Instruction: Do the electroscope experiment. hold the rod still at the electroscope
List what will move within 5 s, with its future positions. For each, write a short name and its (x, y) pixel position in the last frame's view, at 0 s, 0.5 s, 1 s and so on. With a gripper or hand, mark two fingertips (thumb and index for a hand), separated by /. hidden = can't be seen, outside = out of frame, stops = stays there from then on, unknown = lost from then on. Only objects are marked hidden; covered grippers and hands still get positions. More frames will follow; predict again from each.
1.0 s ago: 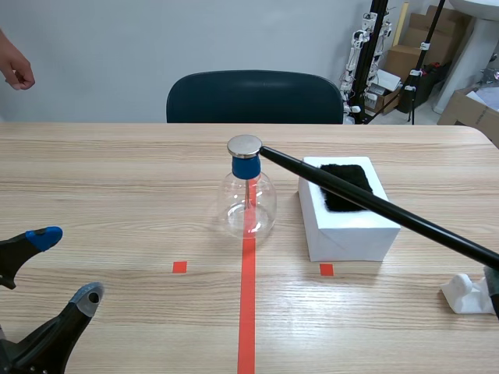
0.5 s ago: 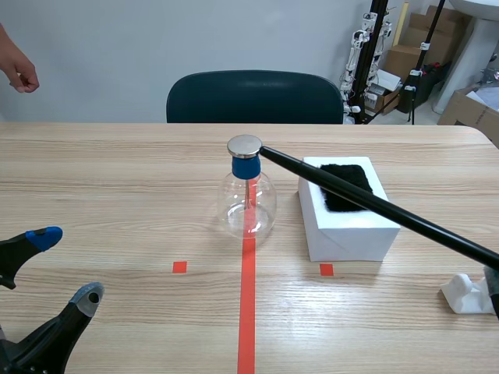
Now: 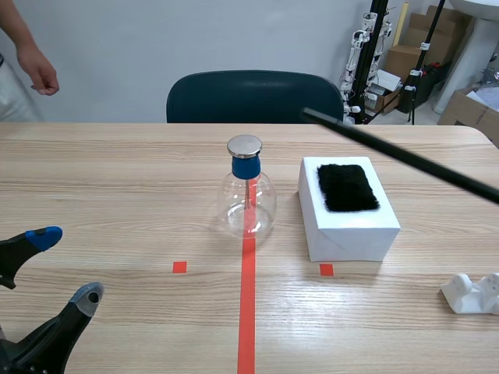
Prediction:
black rod: (431, 168) (452, 75) (411, 29) (367, 43) (346, 78) (330, 105) stops
hand on the left: outside outside (34, 97)/(33, 105) (76, 89)/(74, 96) (145, 75)/(142, 81) (203, 72)/(199, 77) (222, 112)/(209, 121) (241, 128)/(228, 150) (211, 118)/(201, 137) (106, 68)/(89, 82) (103, 70)/(102, 82)
hand on the right: (40, 90)/(48, 93) (87, 83)/(93, 85) (162, 75)/(169, 78) (237, 69)/(245, 73) (300, 65)/(307, 69) (350, 59)/(357, 64) (348, 46)/(354, 51) (340, 42)/(346, 48) (343, 46)/(349, 52) (324, 57)/(331, 63) (246, 70)/(254, 73)
robot's right gripper: outside outside outside (414, 54)/(418, 41) (402, 79)/(404, 67) (399, 84)/(400, 73) stops

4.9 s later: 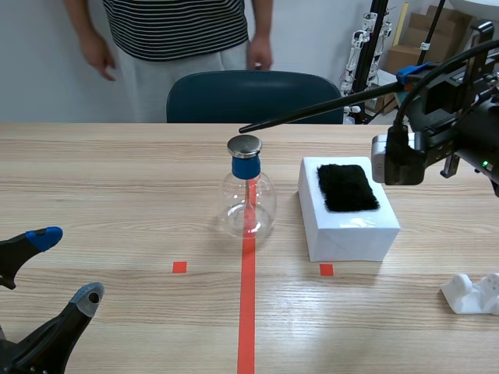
black rod: (330, 105) (330, 105) (330, 105) (330, 105) (337, 82) (337, 85) (319, 146) (301, 208) (296, 227) stops
hand on the left: (115, 67)/(114, 80) (52, 85)/(48, 88) outside outside outside outside outside outside outside outside outside
hand on the right: (252, 69)/(260, 72) (192, 80)/(201, 83) (103, 90)/(110, 93) (38, 89)/(44, 93) (1, 90)/(5, 93) (0, 90)/(0, 92) (0, 90)/(0, 91) (0, 89)/(1, 90) (0, 89)/(1, 90) (0, 90)/(1, 91) (0, 94)/(3, 95)
robot's right gripper: (400, 84)/(401, 73) (400, 84)/(401, 73) (400, 84)/(401, 73) (400, 84)/(401, 73) (412, 68)/(415, 56) (447, 71)/(460, 53) (441, 205)/(454, 190) (423, 244)/(437, 229) stops

